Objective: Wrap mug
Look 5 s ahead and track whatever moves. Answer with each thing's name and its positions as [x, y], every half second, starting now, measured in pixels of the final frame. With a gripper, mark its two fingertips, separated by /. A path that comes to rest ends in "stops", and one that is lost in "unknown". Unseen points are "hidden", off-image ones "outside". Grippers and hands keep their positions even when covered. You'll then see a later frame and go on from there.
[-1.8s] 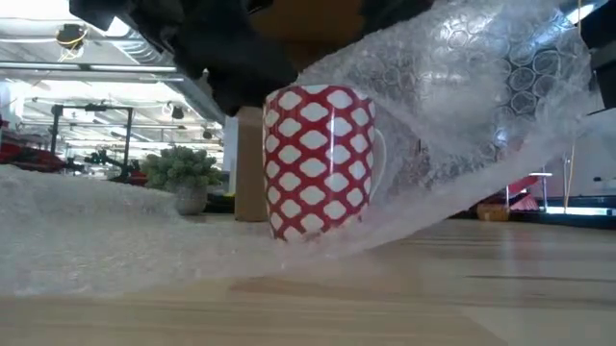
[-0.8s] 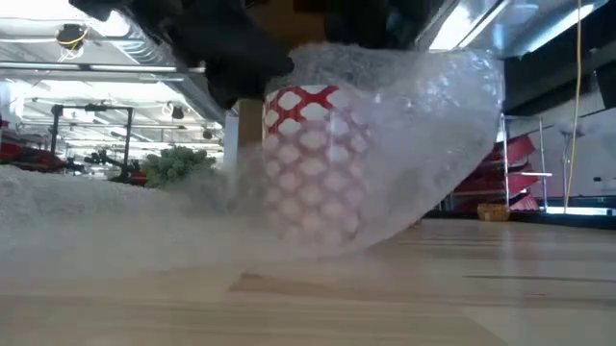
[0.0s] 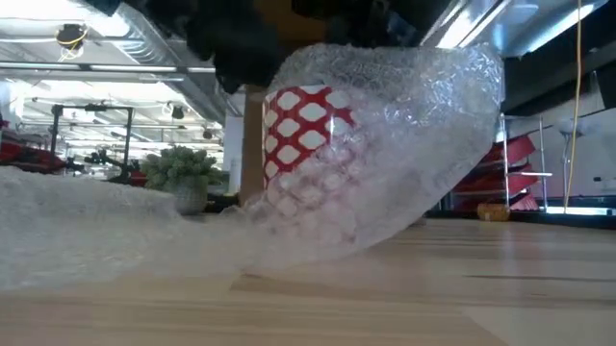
red and white patterned mug: [320, 163] [322, 163] [322, 163] [327, 166] [331, 167] [332, 167] [336, 166] [340, 166] stops
bubble wrap sheet: [289, 189] [294, 189] [303, 186] [314, 189] [321, 193] [316, 201] [308, 207] [300, 213] [294, 217] [300, 218] [303, 218]
left gripper: [281, 75]/[252, 88] [302, 92]/[281, 113] [308, 94]/[284, 115] [313, 96]/[291, 115] [318, 98]/[296, 115] stops
right gripper: [354, 65]/[375, 71] [356, 65]/[377, 71] [361, 65]/[380, 71] [349, 74]/[371, 79] [338, 81]/[363, 84] [338, 77]/[359, 82] [344, 78]/[365, 82] [350, 78]/[371, 82] [355, 79]/[376, 83] [345, 82]/[368, 86] [331, 87]/[355, 91]

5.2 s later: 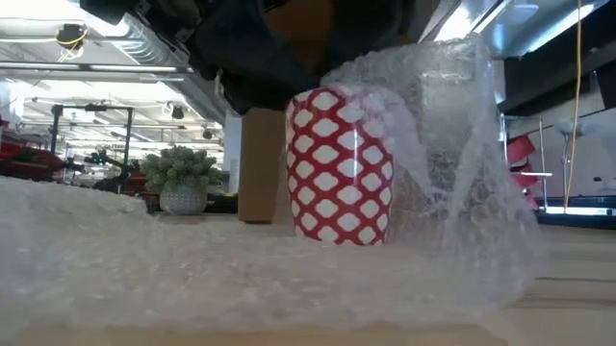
bubble wrap sheet: [303, 217] [311, 218] [319, 219] [325, 219] [316, 219] [276, 226] [265, 226] [265, 226] [286, 209] [286, 202] [288, 208]
left gripper: [321, 96]/[300, 113] [321, 96]/[301, 113] [321, 96]/[302, 113] [321, 96]/[302, 113] [321, 96]/[302, 113] [321, 95]/[300, 111] [318, 89]/[294, 101] [314, 91]/[294, 107] [311, 92]/[294, 108] [309, 95]/[288, 114] [308, 95]/[284, 106]
right gripper: [327, 88]/[350, 92] [331, 90]/[354, 93] [335, 91]/[359, 94] [342, 89]/[365, 91] [351, 81]/[375, 85] [332, 98]/[358, 100] [340, 96]/[364, 99] [380, 85]/[404, 91] [388, 84]/[414, 91] [377, 86]/[402, 92] [360, 90]/[382, 94]

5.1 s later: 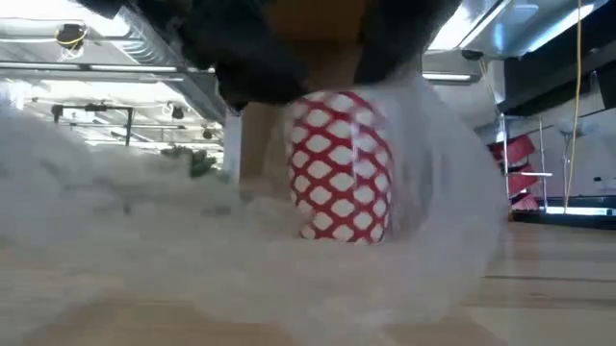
red and white patterned mug: [341, 166] [347, 167] [354, 166] [366, 163] [370, 161] stops
bubble wrap sheet: [289, 210] [294, 210] [299, 183] [309, 146] [311, 152] [312, 157] [313, 159] [313, 159] [313, 164] [313, 168] [313, 169]
left gripper: [308, 94]/[284, 104] [299, 77]/[277, 90] [294, 105]/[280, 128] [301, 105]/[281, 124] [306, 103]/[287, 121] [312, 101]/[292, 118] [310, 98]/[290, 114] [306, 92]/[285, 110] [298, 82]/[275, 100] [289, 72]/[265, 91] [282, 68]/[256, 87]
right gripper: [356, 90]/[377, 94] [353, 94]/[373, 96] [360, 91]/[379, 94] [374, 85]/[393, 89] [381, 81]/[400, 85] [388, 78]/[408, 81] [388, 76]/[408, 80] [389, 74]/[408, 78] [399, 68]/[418, 73] [409, 62]/[428, 67] [409, 62]/[428, 67]

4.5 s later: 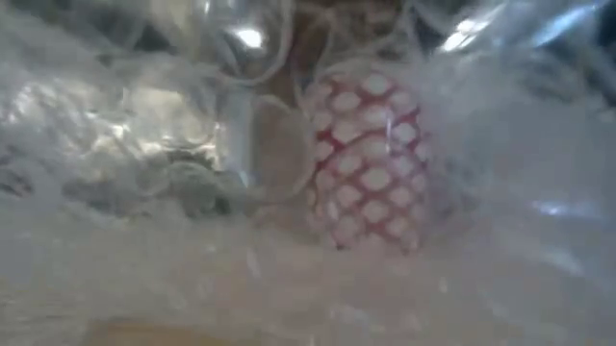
bubble wrap sheet: [313, 168] [313, 169] [313, 171] [316, 164] [337, 153] [389, 142] [425, 141] [428, 146] [430, 142] stops
left gripper: [289, 72]/[265, 91] [282, 68]/[256, 87] [276, 63]/[247, 83] [266, 62]/[237, 82] [279, 55]/[250, 72] [321, 36]/[293, 48] [350, 29]/[326, 41] [371, 42]/[357, 60] [389, 29]/[365, 40] [310, 37]/[289, 36] [318, 67]/[296, 77]
right gripper: [409, 62]/[428, 67] [409, 62]/[428, 67] [409, 62]/[428, 67] [409, 62]/[428, 67] [407, 62]/[426, 67] [403, 62]/[422, 67] [399, 62]/[419, 67] stops

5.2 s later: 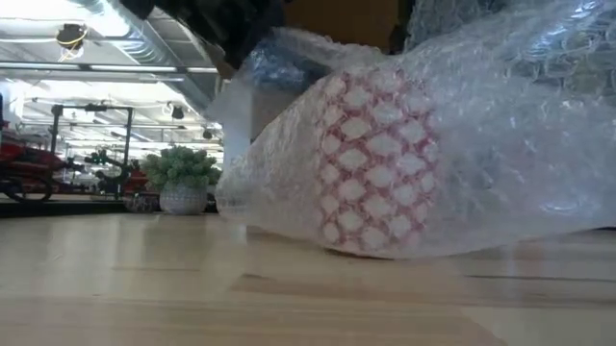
bubble wrap sheet: [426, 137] [423, 129] [427, 129] [428, 129] [428, 129] [427, 128] [425, 126] [420, 126] [413, 128] stops
left gripper: [329, 69]/[308, 83] [351, 53]/[332, 65] [351, 67]/[332, 79] [351, 67]/[333, 79] [351, 67]/[335, 79] [351, 67]/[335, 79] [351, 67]/[335, 79] [350, 69]/[334, 80] [350, 62]/[330, 74] [354, 52]/[331, 67] [362, 63]/[340, 80]
right gripper: [397, 60]/[416, 67] [397, 60]/[416, 67] [397, 60]/[416, 67] [390, 58]/[411, 66] [384, 56]/[405, 64] [404, 44]/[427, 52] [400, 46]/[423, 53] [383, 55]/[405, 61] [382, 56]/[405, 62] [396, 50]/[420, 57] [411, 42]/[435, 49]

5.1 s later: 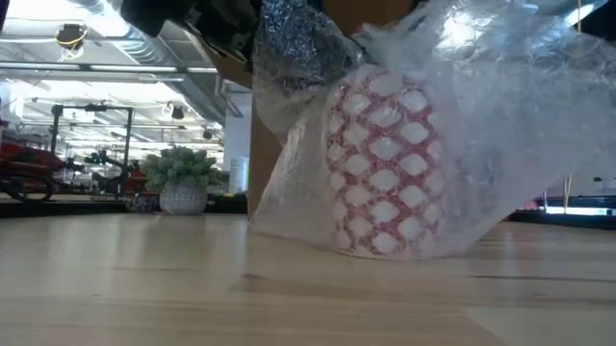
red and white patterned mug: [386, 163] [385, 164] [396, 163] [396, 162] [406, 160] [412, 163] [412, 166] [412, 166] [410, 165] stops
bubble wrap sheet: [414, 129] [412, 133] [423, 139] [427, 139] [438, 137] [435, 143] [432, 144] [432, 146] [433, 151] [430, 150] [427, 151]
left gripper: [364, 65]/[342, 83] [361, 65]/[339, 83] [351, 40]/[313, 58] [351, 73]/[322, 95] [375, 78]/[350, 98] [378, 77]/[357, 96] [376, 75]/[356, 96] [380, 67]/[358, 87] [392, 42]/[365, 60] [376, 66]/[353, 91] [379, 71]/[355, 96]
right gripper: [414, 40]/[438, 48] [387, 60]/[412, 65] [387, 69]/[410, 75] [392, 69]/[414, 75] [405, 69]/[427, 75] [424, 62]/[447, 67] [417, 27]/[440, 24] [413, 36]/[436, 34] [427, 73]/[446, 77] [423, 73]/[442, 77] [420, 74]/[441, 77]

